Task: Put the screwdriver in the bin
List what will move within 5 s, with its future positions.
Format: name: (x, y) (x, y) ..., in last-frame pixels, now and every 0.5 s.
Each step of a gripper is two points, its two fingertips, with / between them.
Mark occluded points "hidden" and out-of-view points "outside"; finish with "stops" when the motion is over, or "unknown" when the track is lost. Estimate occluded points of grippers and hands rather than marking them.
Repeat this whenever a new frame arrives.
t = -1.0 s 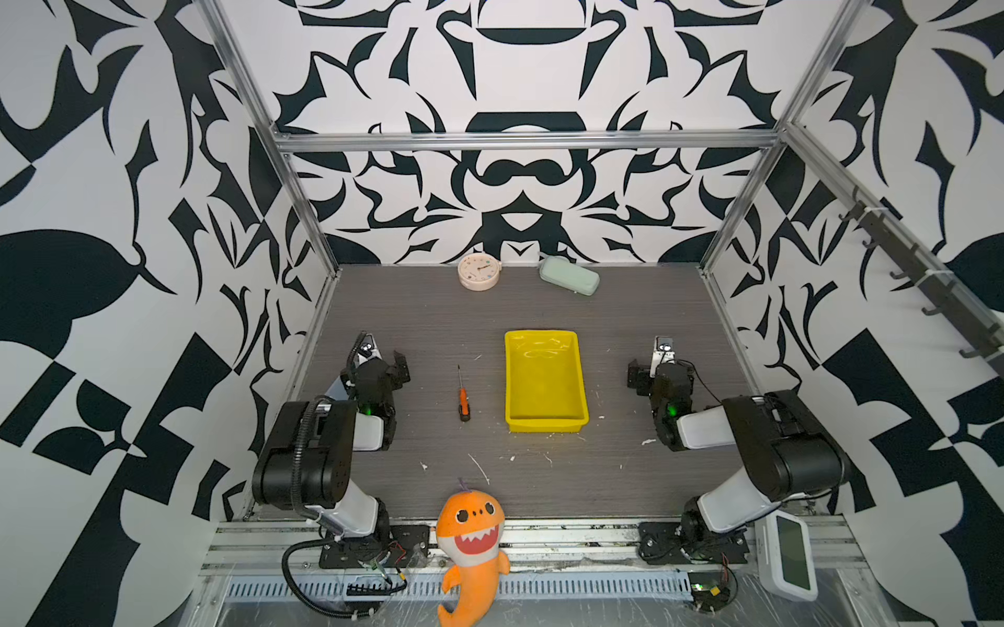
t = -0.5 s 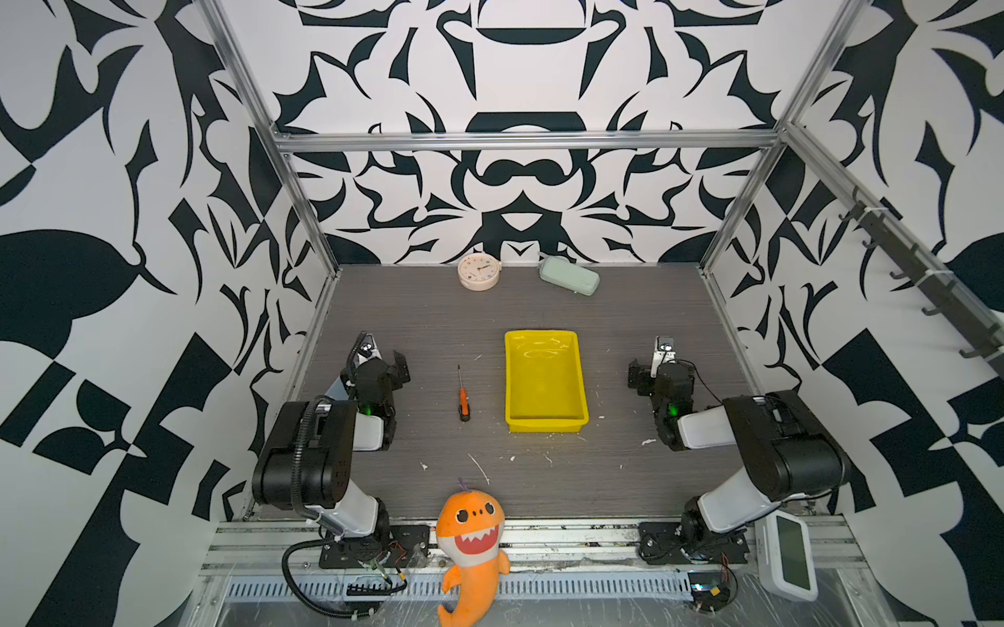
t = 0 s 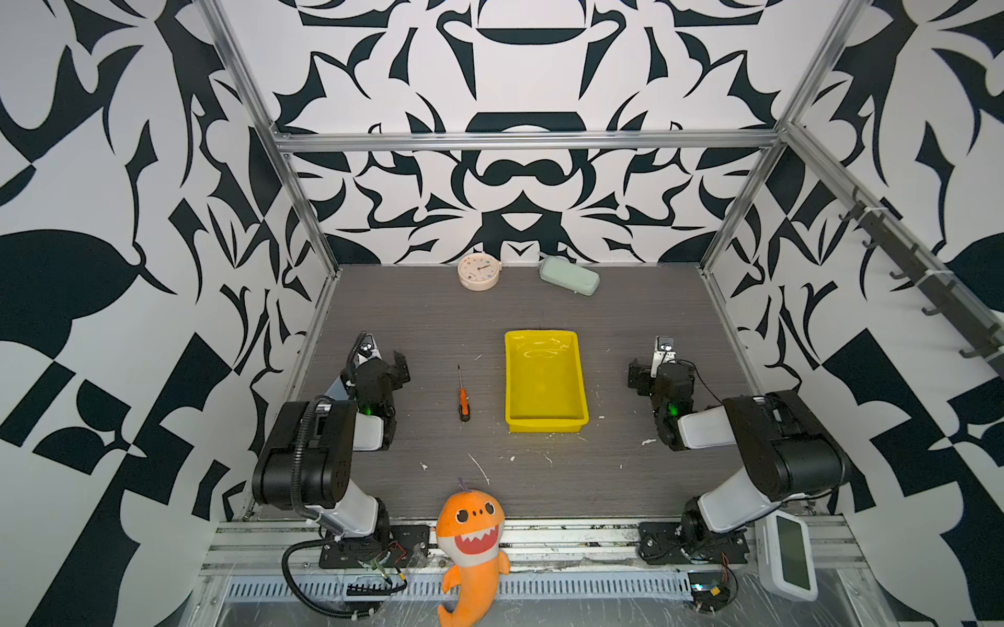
left gripper: (362, 353)/(397, 353) (364, 349)/(399, 349) (371, 306)/(405, 306) (402, 332)/(427, 334) (405, 367)/(426, 362) (406, 372)/(424, 379) (421, 379)/(441, 388) (444, 381)/(466, 396) (454, 388)/(476, 400) (477, 389)/(488, 395) (483, 385)/(494, 391)
right gripper: (634, 362)/(665, 362) (634, 362)/(665, 362) (634, 361)/(666, 361) (645, 348)/(678, 348) (650, 351)/(681, 349) (655, 360)/(680, 353) (652, 379)/(671, 365) stops

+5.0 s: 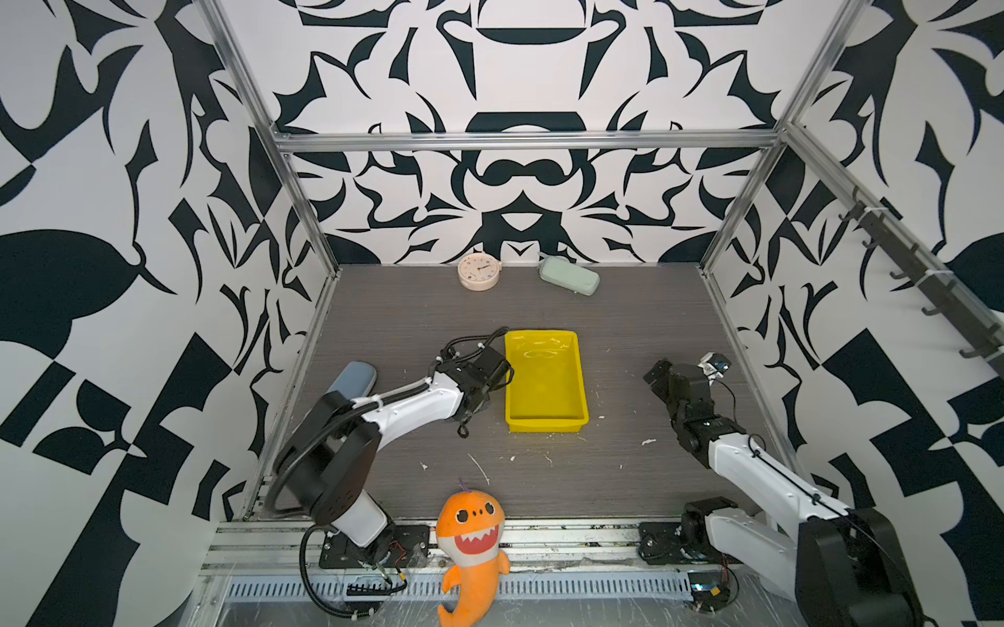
left gripper: (482, 386)/(493, 392) (510, 370)/(521, 376) (536, 377)/(547, 380) (521, 379)/(542, 378) (472, 384)/(495, 399) (443, 416)/(466, 436) (444, 417)/(467, 437) (441, 415)/(464, 436) (458, 386)/(480, 404) (384, 350)/(414, 356) (366, 361)/(397, 362)
right gripper: (646, 376)/(665, 361) (646, 376)/(665, 361) (645, 376)/(664, 361) (644, 376)/(663, 361) (636, 378)/(654, 361) (622, 379)/(635, 361) (626, 361)/(651, 357) (642, 370)/(671, 368) (635, 362)/(667, 362) stops

